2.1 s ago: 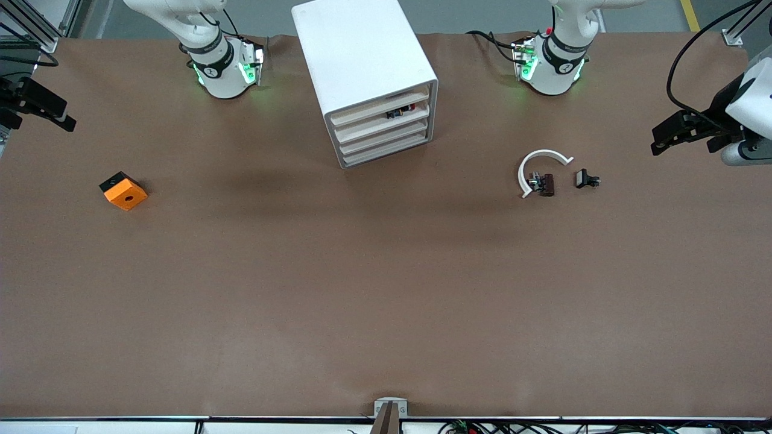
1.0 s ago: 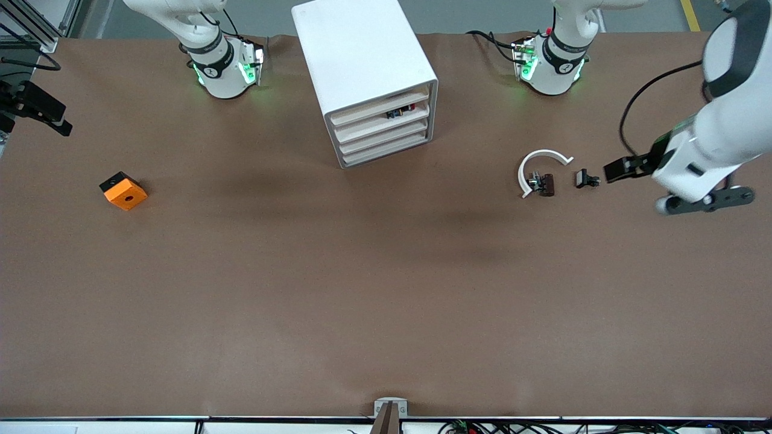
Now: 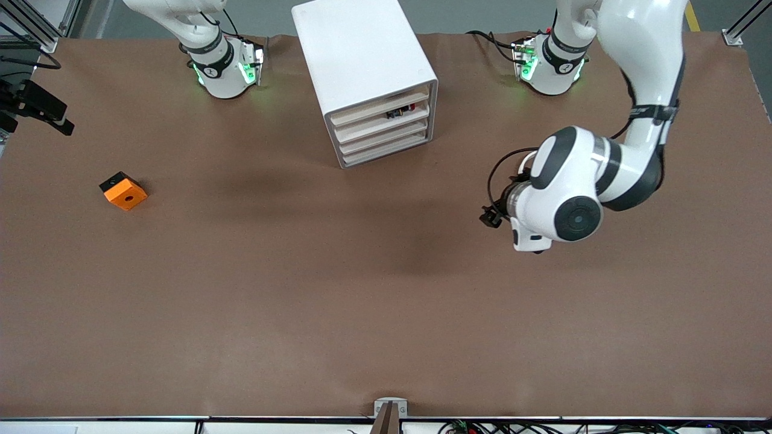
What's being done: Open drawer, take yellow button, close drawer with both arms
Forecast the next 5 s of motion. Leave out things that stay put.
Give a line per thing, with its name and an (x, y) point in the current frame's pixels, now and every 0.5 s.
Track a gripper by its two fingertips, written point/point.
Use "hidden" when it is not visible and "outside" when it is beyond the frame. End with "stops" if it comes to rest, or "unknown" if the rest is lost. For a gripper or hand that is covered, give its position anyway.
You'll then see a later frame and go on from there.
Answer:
robot's left gripper: (486, 208)/(511, 180) (440, 213)/(448, 180) (425, 196)/(417, 164) (411, 166)/(404, 136) (388, 150)/(387, 119) (382, 143)/(381, 116) (378, 135)/(377, 112) (373, 126)/(371, 109) (370, 114)/(370, 110) (374, 120)/(373, 116) (385, 140)/(384, 136)

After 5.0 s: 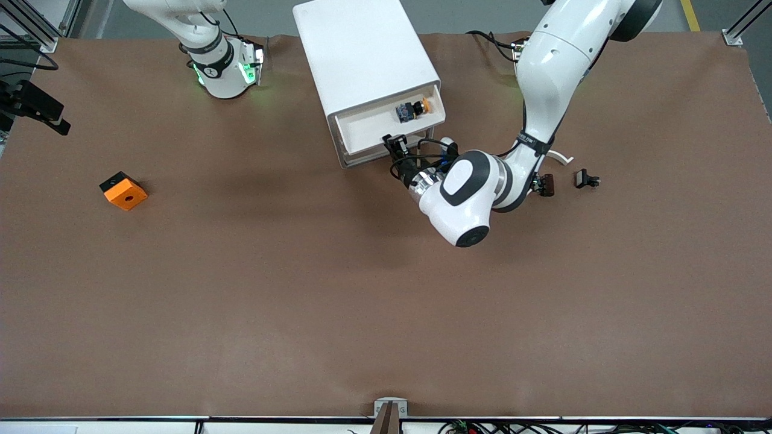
yellow button with black body: (414, 110) (416, 119) (418, 129) stops
robot's left gripper: (386, 141)/(385, 137) (394, 157)/(393, 154) (406, 183)/(401, 164) (438, 224)/(432, 190) (477, 247)/(481, 204) (510, 264)/(519, 223) (540, 262)/(558, 226) (550, 251)/(584, 228) (544, 245)/(581, 228) (533, 240)/(571, 225) (515, 236)/(553, 222)
robot's right gripper: (13, 127)/(66, 131) (14, 128)/(67, 132) (47, 152)/(95, 155) (70, 167)/(115, 172) (173, 143)/(210, 165) (286, 102)/(313, 134) (361, 97)/(380, 130) (389, 114)/(404, 146) (402, 121)/(417, 151) (407, 128)/(416, 145) (409, 131)/(417, 144)

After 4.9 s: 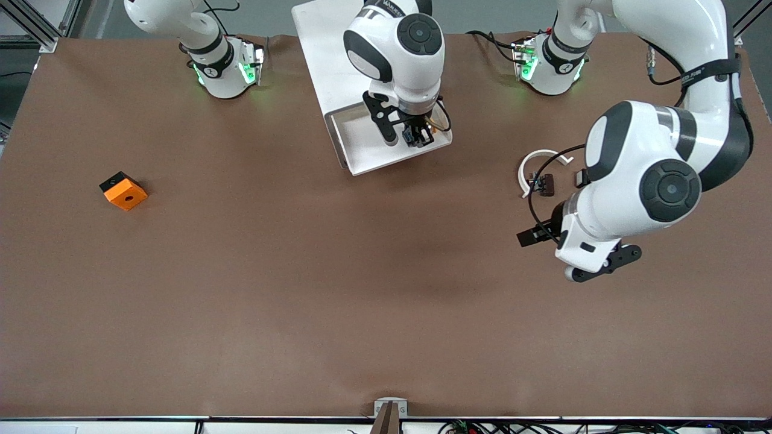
white drawer: (392, 129) (392, 129) (392, 129) (391, 127) (388, 124) (385, 115) (382, 109) stops
yellow button with black body: (419, 130) (411, 133) (395, 136) (321, 148) (232, 167) (174, 198) (164, 211) (161, 217) (168, 220) (174, 221) (176, 221)
robot's left gripper: (524, 238)/(562, 223) (483, 235)/(520, 224) (443, 216)/(476, 203) (410, 194)/(443, 182) (388, 169)/(421, 160) (378, 147)/(411, 140) (367, 133)/(399, 126) (363, 128)/(394, 120) (400, 184)/(434, 171) (467, 233)/(502, 219) (563, 243)/(603, 232)
robot's right gripper: (409, 130)/(416, 143) (410, 133)/(419, 145) (371, 140)/(387, 147) (299, 152)/(317, 156) (209, 167)/(227, 170) (162, 208)/(179, 209) (156, 217)/(171, 220) (151, 223)/(165, 224) (159, 226)/(173, 227) (166, 226)/(179, 227) (163, 228)/(182, 228)

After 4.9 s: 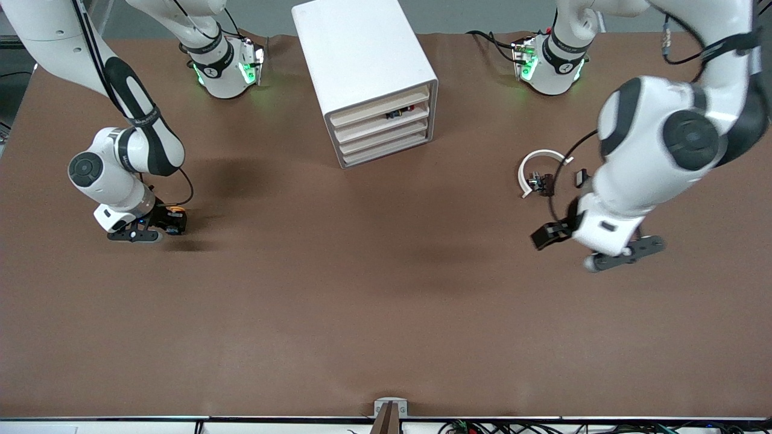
robot's left gripper: (538, 246)/(576, 234) (619, 200)/(663, 192) (638, 163)/(684, 159) (626, 146)/(674, 142) (640, 145)/(692, 141) (650, 145)/(702, 140) (647, 146)/(699, 142) (641, 144)/(692, 140) stops
robot's right gripper: (166, 228)/(181, 228) (142, 221)/(174, 222) (97, 198)/(135, 198) (92, 185)/(134, 184) (69, 172)/(116, 172) (66, 173)/(114, 172) (40, 162)/(91, 163) (26, 150)/(79, 151) (26, 133)/(78, 131) (11, 126)/(60, 128) (15, 124)/(63, 125)

